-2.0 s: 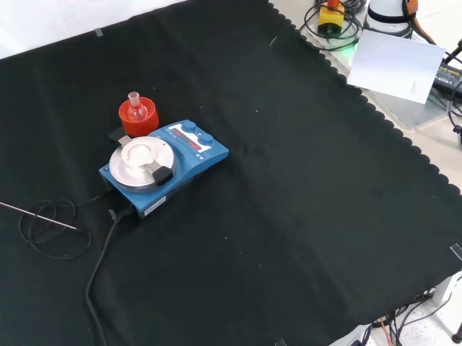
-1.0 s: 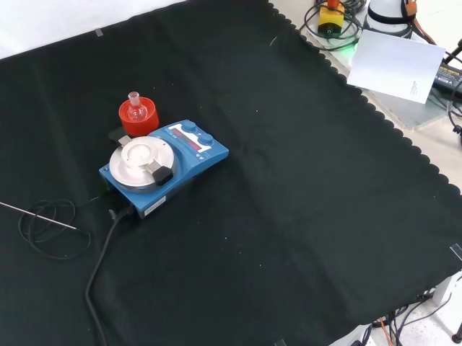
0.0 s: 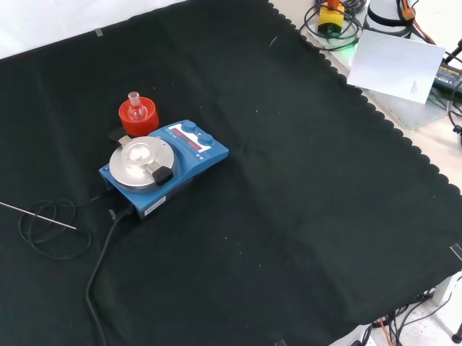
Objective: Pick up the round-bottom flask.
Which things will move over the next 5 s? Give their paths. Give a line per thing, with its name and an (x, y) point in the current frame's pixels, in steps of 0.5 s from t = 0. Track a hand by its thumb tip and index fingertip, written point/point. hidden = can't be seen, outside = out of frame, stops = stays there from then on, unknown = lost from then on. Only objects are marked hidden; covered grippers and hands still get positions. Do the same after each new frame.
white five-fingered robot hand: outside (165, 15)/(130, 8) (159, 39)/(124, 30) (151, 68)/(118, 58) (152, 79)/(119, 68) (152, 87)/(121, 77) (152, 94)/(122, 84) (152, 101)/(123, 92) (149, 101)/(123, 92) (145, 101)/(123, 92) (143, 101)/(124, 92)

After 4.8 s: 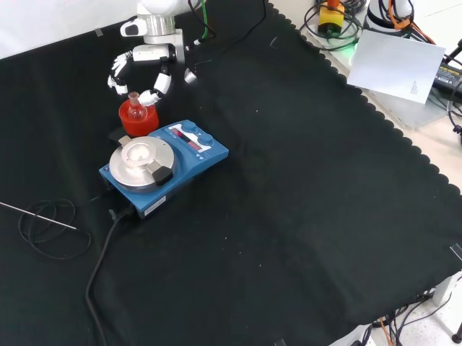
white five-fingered robot hand: (143, 101)/(123, 92) (142, 102)/(124, 93) (141, 104)/(127, 94) (139, 103)/(128, 94) (137, 96)/(131, 89) (139, 91)/(134, 85) (139, 92)/(131, 86) (134, 95)/(124, 89) (131, 98)/(121, 92) (129, 99)/(120, 95) (126, 101)/(119, 98)

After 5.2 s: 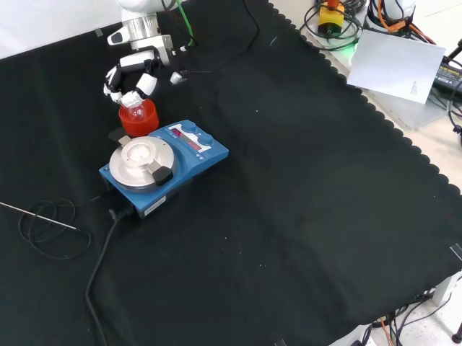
white five-fingered robot hand: (126, 102)/(118, 99) (125, 98)/(119, 95) (125, 94)/(119, 91) (124, 91)/(120, 86) (126, 89)/(121, 86) (139, 94)/(120, 84) (139, 92)/(121, 82) (140, 96)/(125, 88) (142, 101)/(129, 95) stops

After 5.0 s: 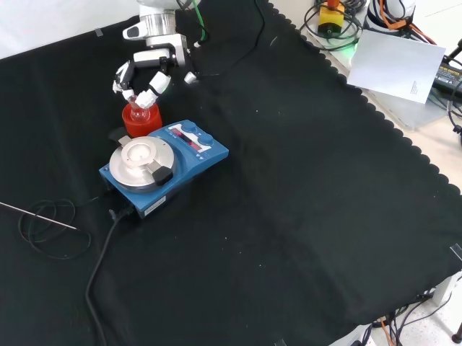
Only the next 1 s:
round-bottom glass flask: (139, 110) (135, 107) (134, 99)
white five-fingered robot hand: (140, 102)/(131, 97) (139, 99)/(128, 92) (139, 91)/(128, 84)

